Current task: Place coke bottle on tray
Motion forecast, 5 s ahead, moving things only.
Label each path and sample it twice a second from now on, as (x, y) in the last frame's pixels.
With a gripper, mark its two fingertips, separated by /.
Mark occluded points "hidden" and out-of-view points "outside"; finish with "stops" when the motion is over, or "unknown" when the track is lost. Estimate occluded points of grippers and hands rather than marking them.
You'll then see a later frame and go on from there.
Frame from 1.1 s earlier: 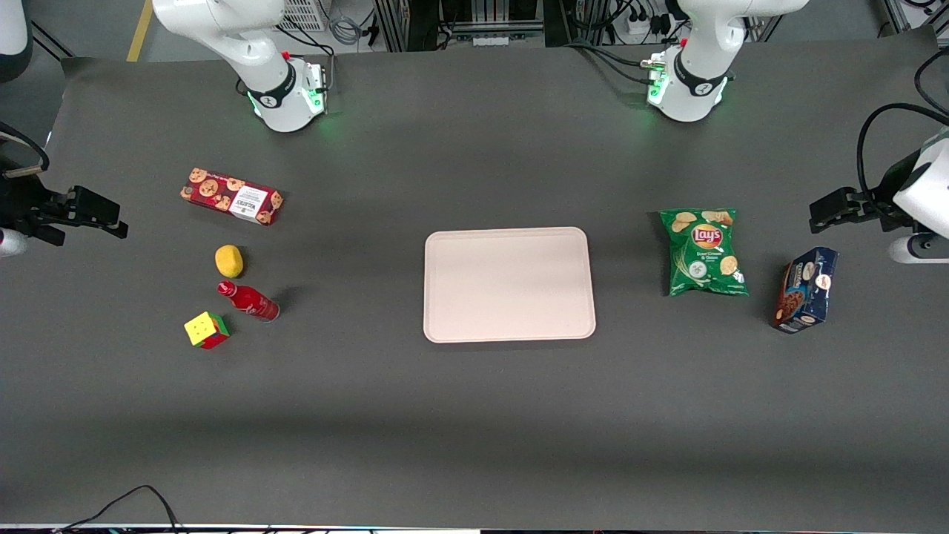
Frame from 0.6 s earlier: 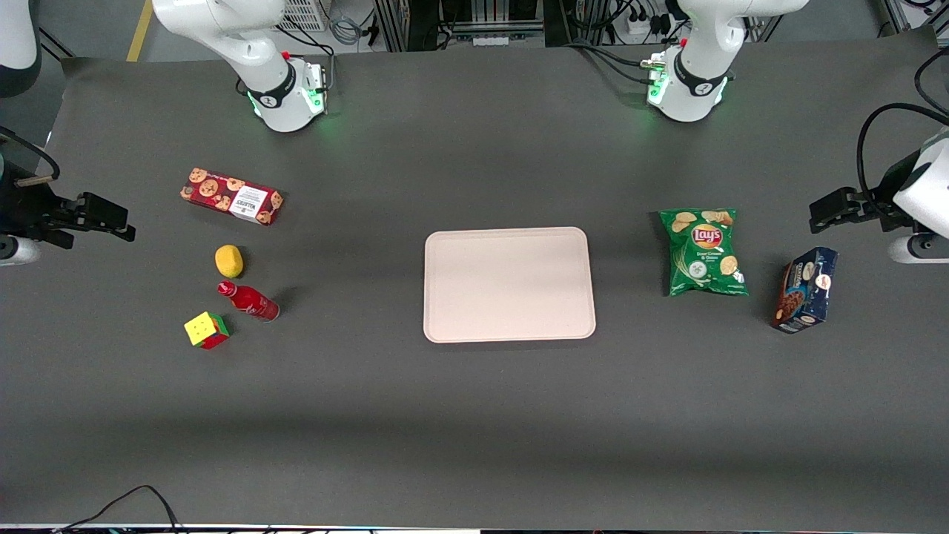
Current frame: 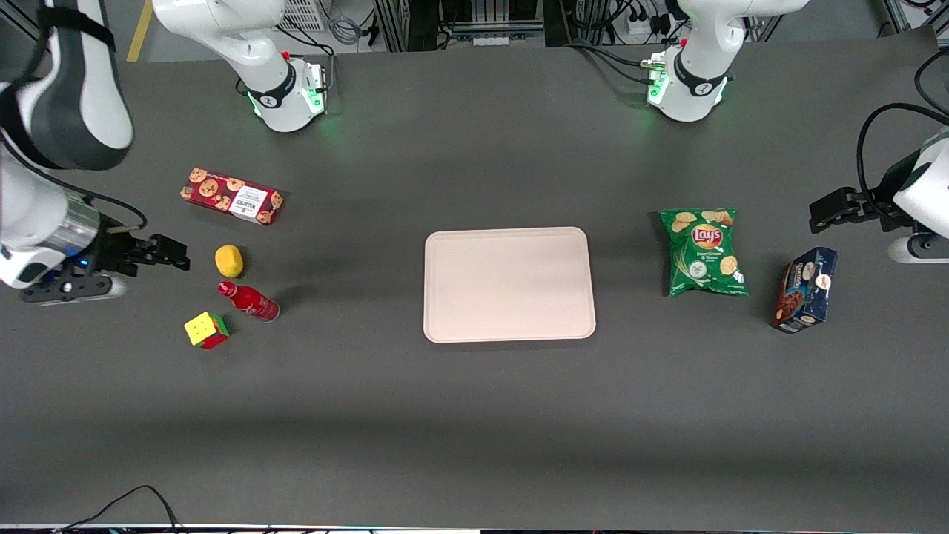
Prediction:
red coke bottle: (249, 301) (249, 301) (249, 301) (249, 301) (249, 302) (249, 302) (241, 293) (229, 261) (286, 241) (364, 253) (434, 265)
gripper: (139, 273)/(187, 267) (183, 282)/(227, 276) (195, 291)/(237, 285) (204, 293)/(245, 287) (220, 293)/(251, 288) (230, 293)/(244, 291) (213, 286)/(228, 284) (193, 246)/(210, 243) (262, 216)/(281, 214) (366, 227)/(383, 228) (424, 251)/(440, 252)

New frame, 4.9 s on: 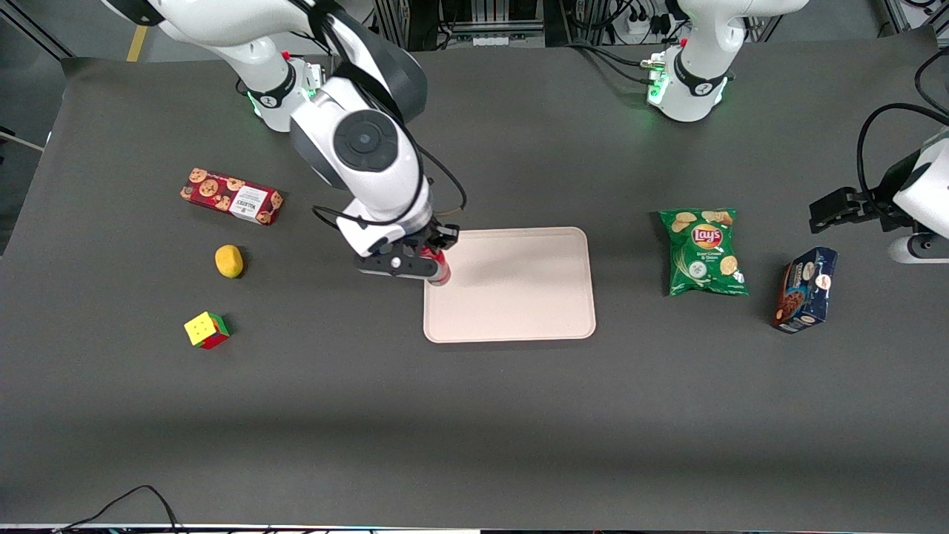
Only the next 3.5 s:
red coke bottle: (433, 264) (440, 274) (445, 280) stops
gripper: (419, 246)/(435, 248) (437, 265)/(452, 267) (436, 271)/(451, 273) (427, 270)/(461, 274) (384, 278)/(430, 286) (258, 275)/(309, 279) (154, 244)/(206, 247) (97, 222)/(151, 220)

